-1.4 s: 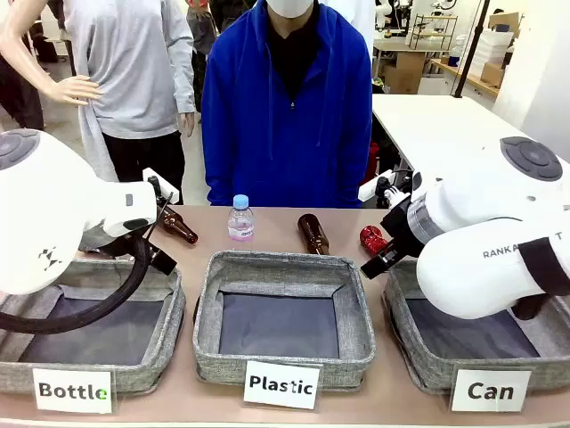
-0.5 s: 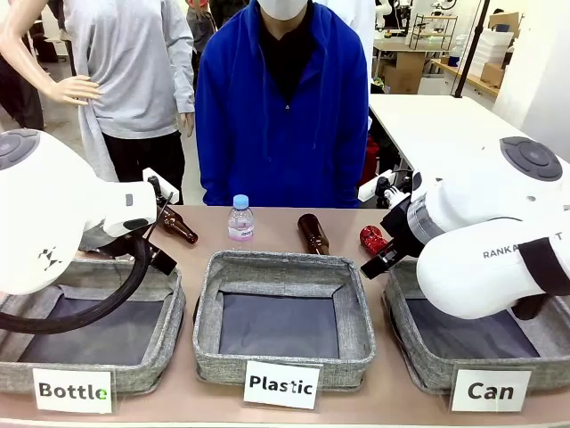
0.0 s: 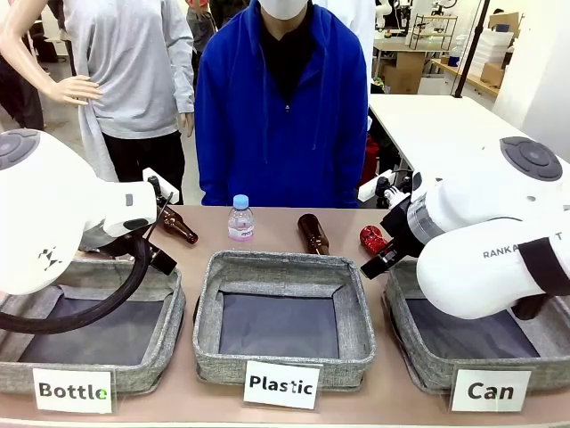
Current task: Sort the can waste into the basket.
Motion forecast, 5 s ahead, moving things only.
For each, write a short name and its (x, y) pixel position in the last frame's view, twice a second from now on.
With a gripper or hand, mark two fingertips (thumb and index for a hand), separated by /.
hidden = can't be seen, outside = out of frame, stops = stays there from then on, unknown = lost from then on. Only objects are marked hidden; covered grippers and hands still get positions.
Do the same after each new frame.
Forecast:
small water bottle with blue cap: (240, 229) (240, 229) (240, 229) (240, 229) (240, 229) (241, 229) (242, 229) (242, 218) (255, 246) (265, 289) (260, 296)
hand on the left: outside outside outside outside outside (247, 189)/(244, 195) (253, 211)/(237, 215) (258, 213)/(233, 214) (268, 239)/(255, 254) (268, 266)/(266, 294) (247, 239)/(244, 258)
robot's left gripper: (172, 272)/(140, 251) (182, 267)/(150, 249) (35, 213)/(44, 223) outside outside stops
robot's right gripper: (393, 251)/(364, 273) (393, 253)/(361, 271) (522, 187)/(517, 162) outside outside outside (488, 228)/(448, 224) (479, 227)/(440, 227) (459, 222)/(423, 227) (428, 208)/(397, 216) (423, 212)/(394, 217)

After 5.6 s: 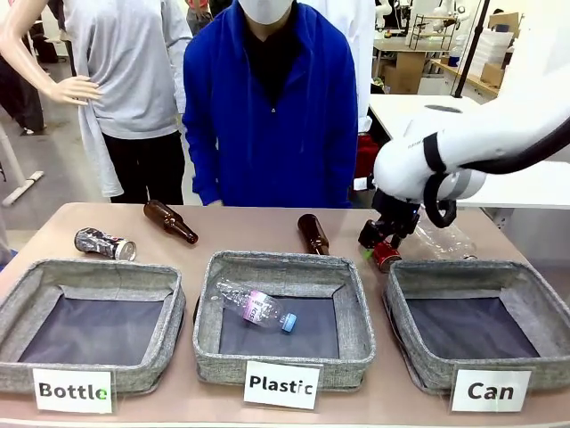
brown glass bottle: (314, 237) (314, 237) (314, 237) (314, 237) (314, 237) (314, 237) (313, 237) (312, 236) (289, 218) (194, 214) (132, 248)
dented red can: (379, 248) (379, 248) (381, 249) (383, 242) (396, 205) (435, 186) (462, 193) (490, 201) (505, 211) (515, 230) (523, 239)
hand on the left: (222, 208)/(216, 216) outside outside outside outside (241, 199)/(236, 208) (271, 208)/(265, 220) (300, 217)/(293, 233) (295, 203)/(288, 222) (207, 202)/(183, 216) (145, 233)/(114, 254)
robot's right gripper: (393, 249)/(366, 257) (391, 251)/(364, 260) (379, 258)/(377, 260) (379, 259)/(376, 261) (385, 228)/(385, 228) (469, 223)/(469, 223) (490, 230)/(490, 230) (490, 230)/(490, 230) (506, 241)/(506, 241) (523, 259)/(523, 259) (529, 266)/(529, 266)

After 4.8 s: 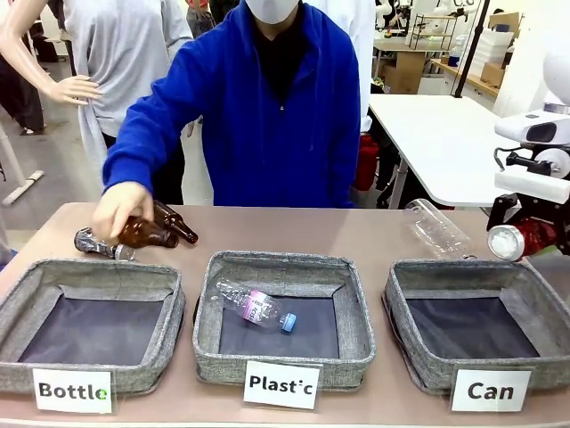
brown glass bottle: (137, 232) (124, 272) (112, 305) (109, 312) (105, 319) stops
dented red can: (524, 238) (522, 241) (517, 250) (500, 284) (484, 317) (477, 331) stops
large clear plastic bottle: (438, 232) (438, 232) (438, 232) (438, 232) (438, 232) (438, 232) (438, 232) (438, 232) (438, 232) (437, 231) (386, 215)
hand on the left: (150, 219)/(114, 236) (137, 255)/(115, 280) (127, 283)/(116, 315) outside outside outside outside outside outside outside outside
hand on the right: outside outside outside outside outside outside outside (328, 190)/(330, 206) (381, 194)/(396, 207) (413, 215)/(443, 217) (370, 204)/(398, 206)
robot's right gripper: (528, 265)/(528, 265) (526, 268)/(526, 268) (500, 253)/(556, 274) (497, 251)/(550, 272) (494, 246)/(554, 274) (516, 229)/(568, 235) (484, 202)/(493, 170) (491, 210)/(511, 183) stops

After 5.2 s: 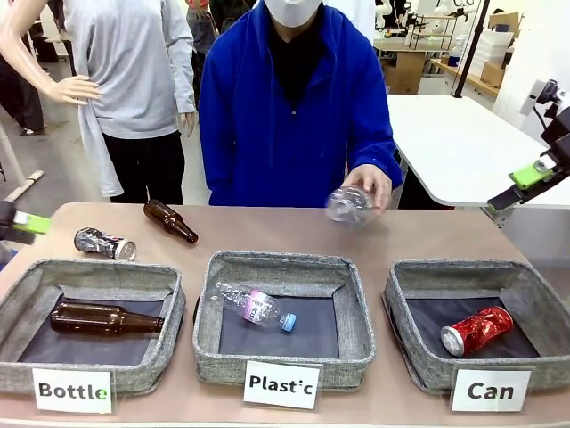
small water bottle with blue cap: (255, 306) (255, 305) (256, 299) (260, 294) stops
large clear plastic bottle: (354, 204) (294, 265) (285, 327) stops
hand on the right: (343, 189)/(366, 193) (291, 262)/(305, 276) (278, 306)/(292, 316) (293, 226)/(303, 233) (319, 192)/(323, 201) outside outside outside outside outside outside
robot's left gripper: (51, 226)/(37, 234) (79, 209)/(51, 212) (81, 216)/(56, 214) (89, 218)/(74, 206) (98, 220)/(84, 207) (102, 218)/(84, 207) (86, 235)/(98, 212) (71, 236)/(103, 209) (73, 239)/(104, 212) (87, 257)/(115, 231) (93, 262)/(113, 246)

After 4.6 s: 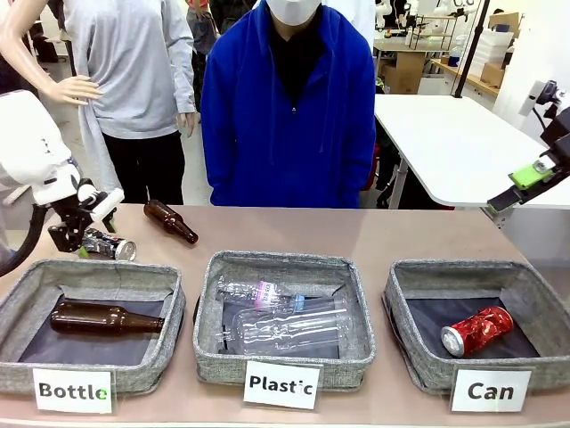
brown glass bottle: (105, 319) (105, 319) (105, 319) (105, 319) (105, 319) (105, 319) (105, 319) (105, 319) (107, 316) (111, 308) (113, 305)
brown glass bottle: (169, 220) (169, 220) (169, 220) (170, 220) (171, 220) (172, 220) (148, 207) (102, 256) (82, 320) (87, 333) (91, 344)
hand on the left: outside outside outside (232, 201)/(224, 209) (208, 209)/(194, 219) (183, 217)/(165, 230) (161, 198)/(141, 216) (118, 245)/(96, 270) (109, 279)/(89, 306) (133, 220)/(119, 232) (152, 173)/(142, 173)
robot's left gripper: (87, 260)/(114, 235) (99, 260)/(112, 250) (100, 253)/(103, 250) (95, 254)/(106, 244) (49, 222)/(61, 212) outside outside outside outside outside outside

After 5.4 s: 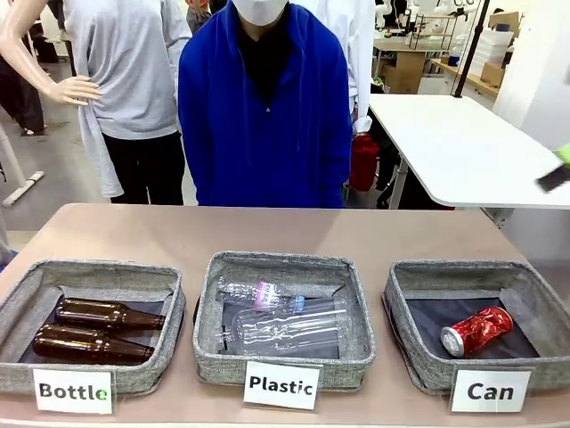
dented red can: (477, 331) (477, 331) (477, 331) (477, 331) (477, 331) (477, 331) (476, 330) (468, 324) (461, 318) stops
dented black can: hidden (191, 187) (292, 218) (393, 248) (458, 256) (496, 266) (505, 278) (473, 334) (452, 336) stops
robot's left gripper: outside (213, 217)/(228, 197) (418, 279)/(412, 259) (416, 278)/(410, 257) (482, 283)/(475, 263) (503, 292)/(495, 275) (515, 293)/(495, 253) (509, 287)/(490, 248) (463, 229)/(436, 200) (313, 161)/(290, 149) (126, 201)/(129, 202)
robot's right gripper: (540, 188)/(560, 159) outside outside outside outside outside outside outside outside (541, 205)/(545, 185) (440, 181)/(438, 148)

